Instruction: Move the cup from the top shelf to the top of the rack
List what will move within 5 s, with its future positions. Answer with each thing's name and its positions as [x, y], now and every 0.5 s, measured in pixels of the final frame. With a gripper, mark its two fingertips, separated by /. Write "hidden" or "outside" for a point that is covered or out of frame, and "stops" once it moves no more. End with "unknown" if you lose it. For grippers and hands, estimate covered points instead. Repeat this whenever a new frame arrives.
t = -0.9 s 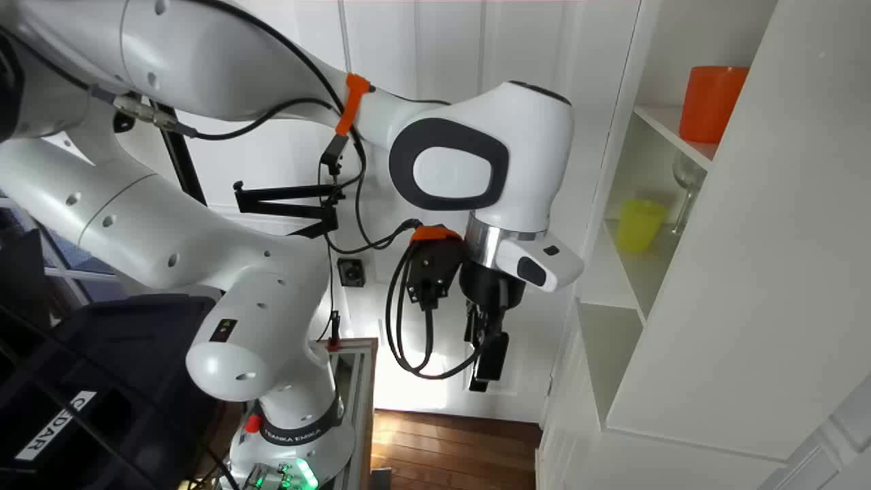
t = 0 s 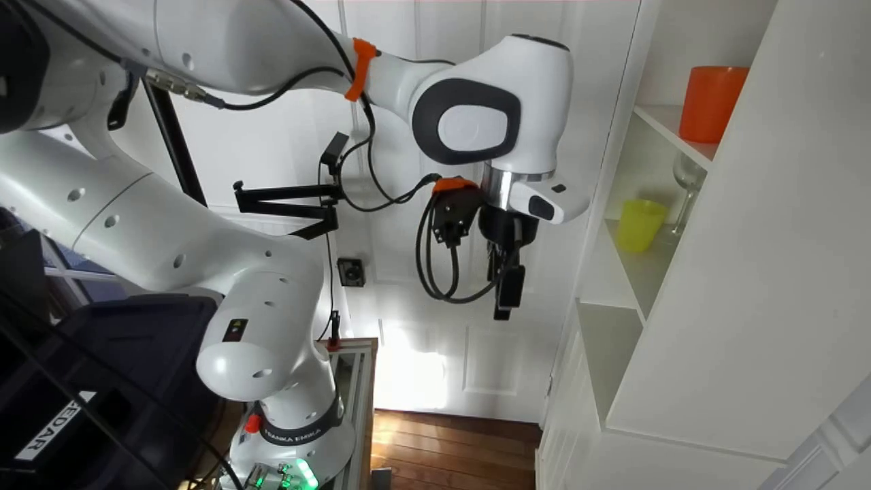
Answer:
gripper: [501, 321]/[494, 286] [536, 280]/[534, 248] [548, 278]/[550, 247] [582, 269]/[591, 232] [612, 255]/[626, 215] [623, 244]/[636, 203] [628, 249]/[642, 207] [629, 253]/[641, 222] [642, 245]/[645, 235] [637, 223]/[638, 220] [599, 242]/[599, 240]

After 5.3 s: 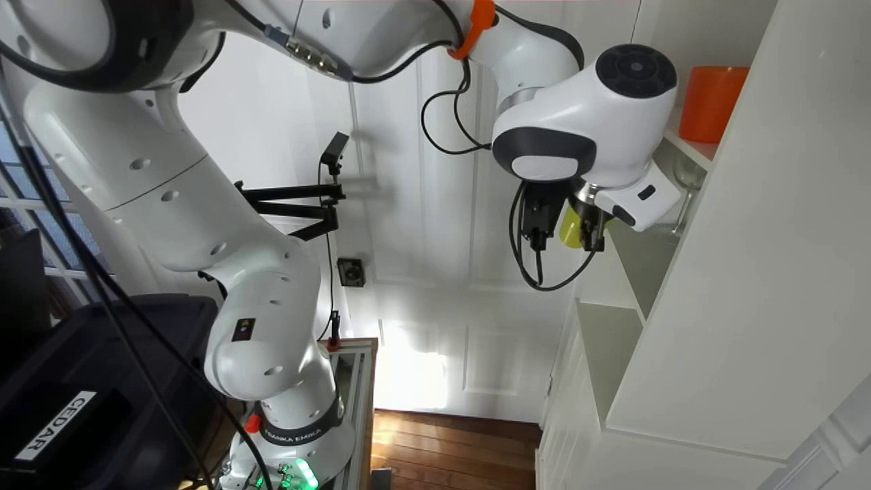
yellow plastic cup: [581, 222] [559, 204] [558, 173] [572, 144] [600, 79] [639, 25] [677, 8] [699, 12] [712, 22] [710, 37] [714, 52]
gripper: [585, 242]/[585, 239] [563, 222]/[562, 219] [561, 192]/[561, 190] [579, 158]/[578, 156] [611, 89]/[610, 87] [657, 26]/[655, 24] [697, 4]/[696, 2] [725, 13]/[724, 11] [731, 26]/[730, 24] [726, 51]/[725, 49] [729, 52]/[728, 50]

